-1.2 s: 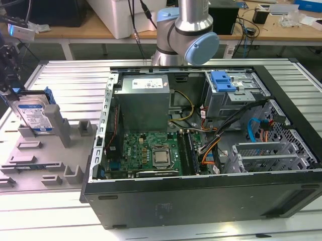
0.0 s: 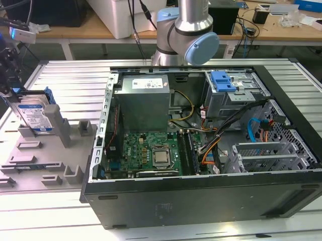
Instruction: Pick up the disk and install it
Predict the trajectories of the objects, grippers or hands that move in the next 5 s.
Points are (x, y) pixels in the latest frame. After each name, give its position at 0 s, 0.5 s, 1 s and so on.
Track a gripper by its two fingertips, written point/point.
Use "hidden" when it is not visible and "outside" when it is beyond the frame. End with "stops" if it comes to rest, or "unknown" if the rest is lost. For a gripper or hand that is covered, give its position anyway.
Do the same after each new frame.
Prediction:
gripper: (21, 96)/(16, 105) (22, 96)/(17, 106) (22, 97)/(17, 106) (23, 98)/(18, 107) (25, 101)/(20, 110) stops

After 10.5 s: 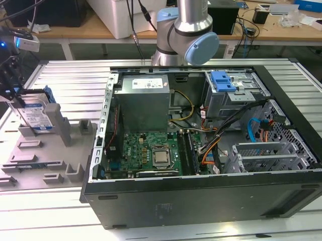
hard disk in blue caddy: (37, 111) (36, 110) (35, 109) (35, 108) (34, 107) (32, 105) (31, 103) (29, 101) (28, 99) (27, 98) (25, 96)
gripper: (24, 102)/(20, 110) (23, 102)/(19, 109) (23, 101)/(19, 108) (22, 99)/(18, 106) (20, 97)/(16, 104) (19, 95)/(15, 102) (18, 93)/(13, 101) (16, 92)/(12, 99) (15, 90)/(11, 97) (13, 88)/(9, 95) (12, 86)/(7, 93)

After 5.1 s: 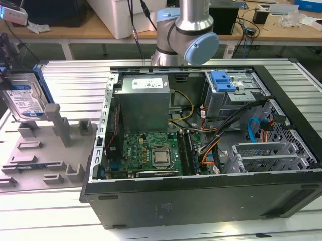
hard disk in blue caddy: (25, 95) (24, 94) (22, 92) (20, 90) (19, 88) (17, 85) (16, 83) (14, 80) (13, 77) (11, 73) (10, 70)
gripper: (12, 85)/(7, 92) (10, 84)/(6, 91) (9, 81)/(4, 88) (7, 79)/(2, 86) (4, 75)/outside (2, 72)/outside (0, 70)/outside outside outside outside outside

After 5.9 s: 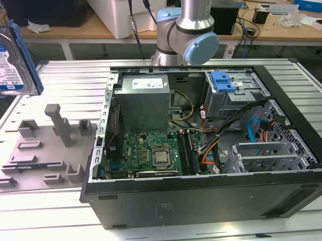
hard disk in blue caddy: (7, 63) (5, 58) (3, 53) (2, 49) (2, 47) (2, 47) (3, 46) (3, 45) (7, 46) (10, 46) (14, 46)

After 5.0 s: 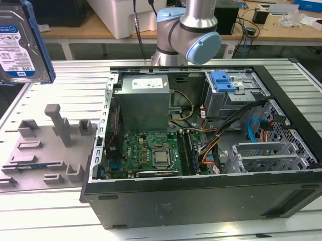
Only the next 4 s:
hard disk in blue caddy: (14, 46) (20, 47) (27, 48) (34, 48) (43, 50) (52, 51) (62, 52) (75, 53) (88, 54)
gripper: outside (1, 30)/outside (9, 31)/(2, 36) (18, 32)/(12, 38) (25, 32)/(19, 38) (37, 34)/(32, 40) (49, 35)/(44, 41) (63, 36)/(59, 43) (75, 38)/(72, 44)

